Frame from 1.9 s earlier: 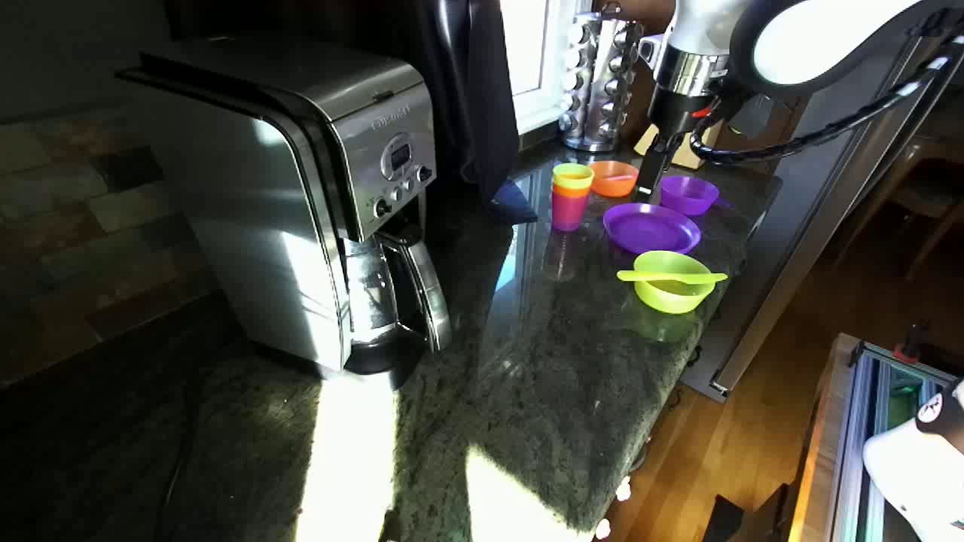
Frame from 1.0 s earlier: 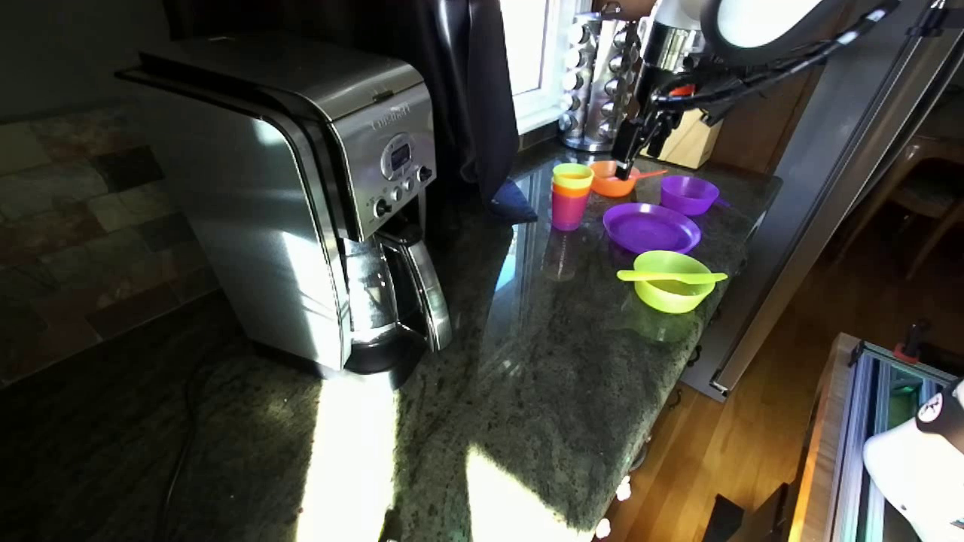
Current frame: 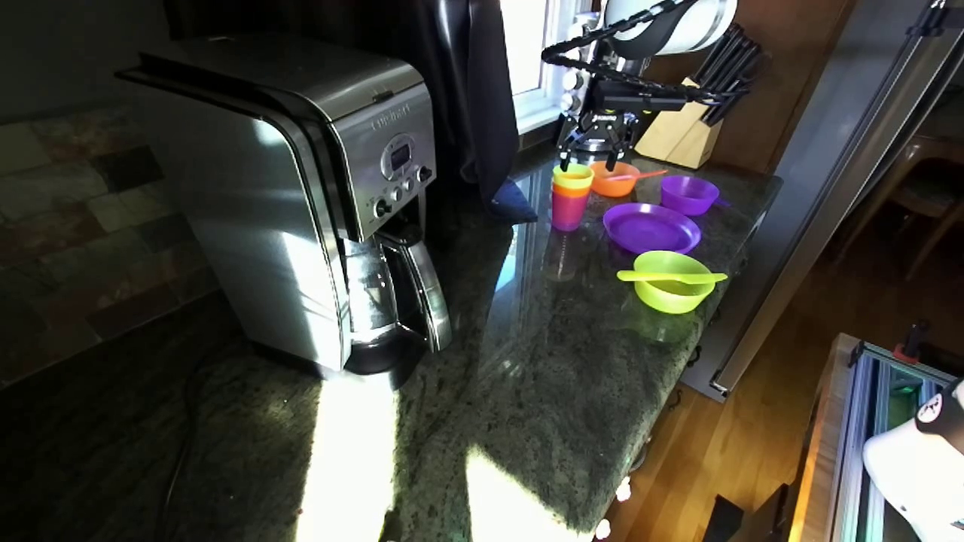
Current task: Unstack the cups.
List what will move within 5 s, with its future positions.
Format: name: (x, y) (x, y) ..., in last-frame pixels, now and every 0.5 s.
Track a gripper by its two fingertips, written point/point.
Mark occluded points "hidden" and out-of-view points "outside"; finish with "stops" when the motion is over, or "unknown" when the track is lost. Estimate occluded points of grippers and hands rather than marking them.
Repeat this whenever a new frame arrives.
green cup: (571, 190) (571, 190) (565, 188) (560, 183) (561, 176) (562, 167) (563, 159) (557, 172) (547, 199) (539, 223) (538, 230)
gripper: (607, 169)/(565, 170) (598, 173)/(566, 173) (584, 175)/(576, 174) (581, 172)/(579, 172) (580, 157)/(578, 157) (586, 113)/(585, 112) (583, 119)/(581, 119) (581, 163)/(580, 163) (568, 187)/(567, 188) (554, 209)/(553, 210) (556, 214)/(547, 217)

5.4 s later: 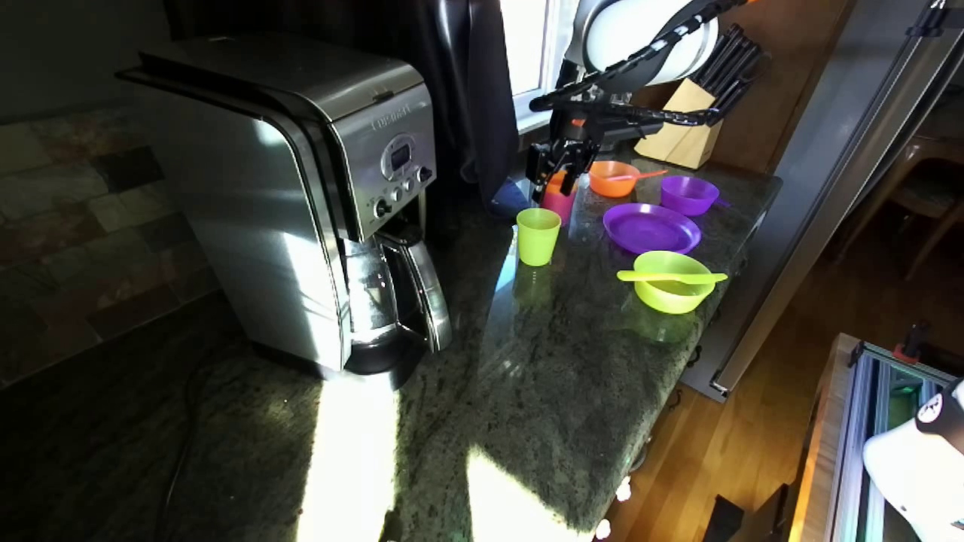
gripper: (563, 193)/(538, 200) (593, 151)/(555, 156) (624, 147)/(582, 151) (615, 159)/(573, 162) (607, 167)/(565, 171) (602, 171)/(562, 175) (596, 176)/(563, 179) (583, 182)/(571, 182) (576, 179)/(575, 179) (571, 171)/(570, 171) (568, 164)/(566, 164)

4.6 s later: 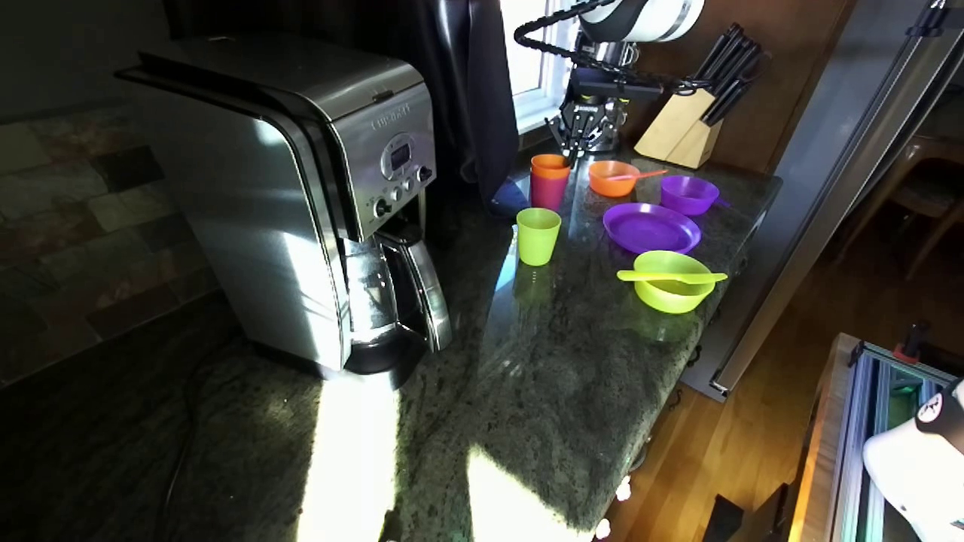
orange cup: (550, 179) (550, 178) (551, 177) (551, 182) (551, 191) stops
purple cup: (548, 187) (549, 185) (550, 184) (550, 189) (551, 197) stops
gripper: (570, 168)/(568, 168) (568, 164)/(566, 164) (571, 165)/(570, 165) (572, 167)/(570, 167) (572, 181)/(570, 181) (573, 178)/(567, 178) (571, 174)/(567, 174) (586, 171)/(558, 172) (588, 177)/(557, 178) (575, 184)/(567, 185) (572, 183)/(571, 183)

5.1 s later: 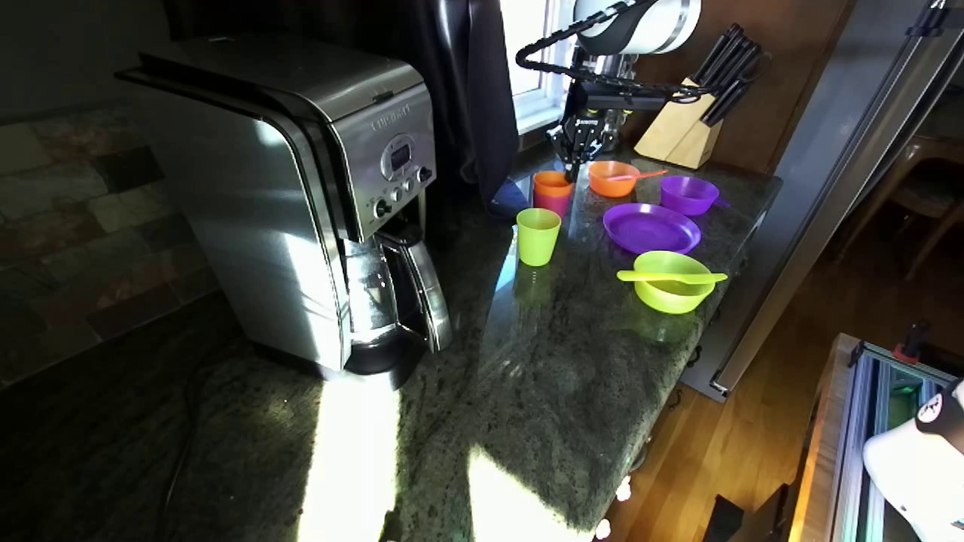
gripper: (572, 181)/(570, 181) (571, 172)/(570, 172) (571, 172)/(570, 172) (582, 170)/(565, 170) (603, 168)/(564, 171) (596, 181)/(573, 184) (584, 183)/(583, 183) (584, 182)/(583, 182) (586, 182)/(582, 183) (585, 182)/(584, 182) (583, 172)/(582, 172)

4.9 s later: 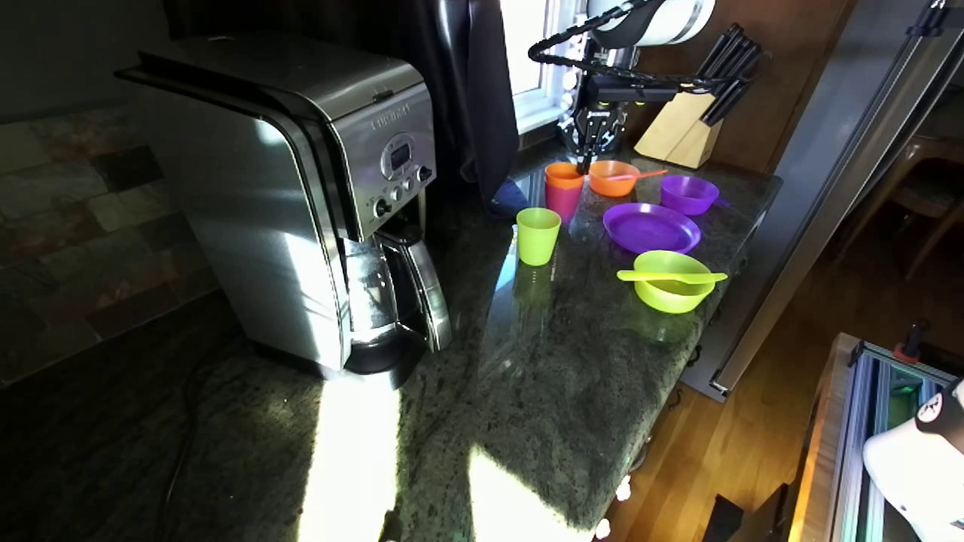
orange cup: (563, 188) (563, 190) (564, 193) (565, 197) (564, 196) (562, 186) (562, 165) (572, 128) (578, 133) (574, 160) (572, 174)
gripper: (584, 173)/(582, 173) (584, 173)/(582, 173) (584, 179)/(582, 180) (585, 181)/(582, 181) (584, 181)/(582, 181) (581, 172)/(580, 172) (582, 150)/(581, 150) (594, 108)/(592, 108) (601, 118)/(600, 118) (594, 146)/(592, 146) (592, 161)/(590, 161)

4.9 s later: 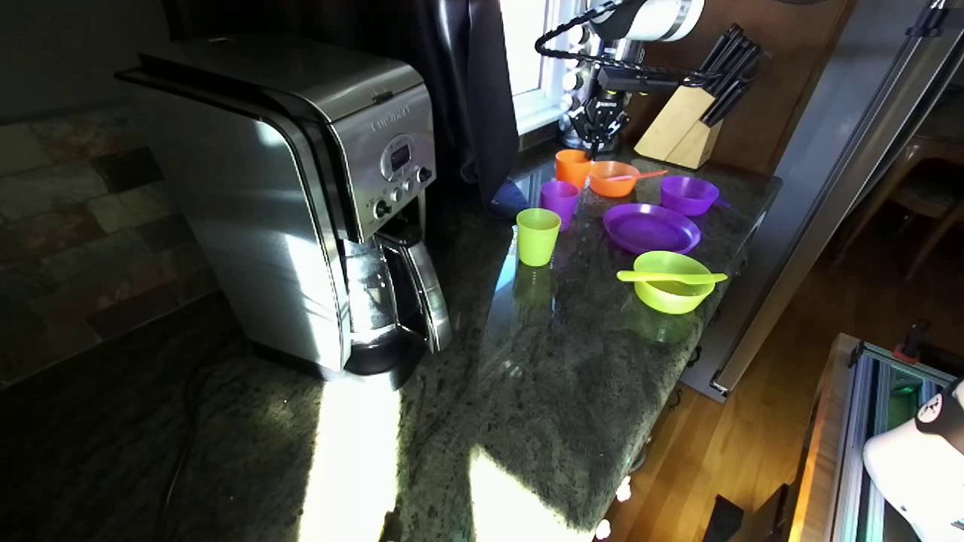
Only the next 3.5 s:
gripper: (592, 159)/(590, 159) (592, 167)/(590, 167) (596, 166)/(584, 166) (602, 137)/(568, 137) (615, 116)/(579, 120) (622, 113)/(595, 122) (626, 115)/(606, 125) (626, 115)/(607, 126)

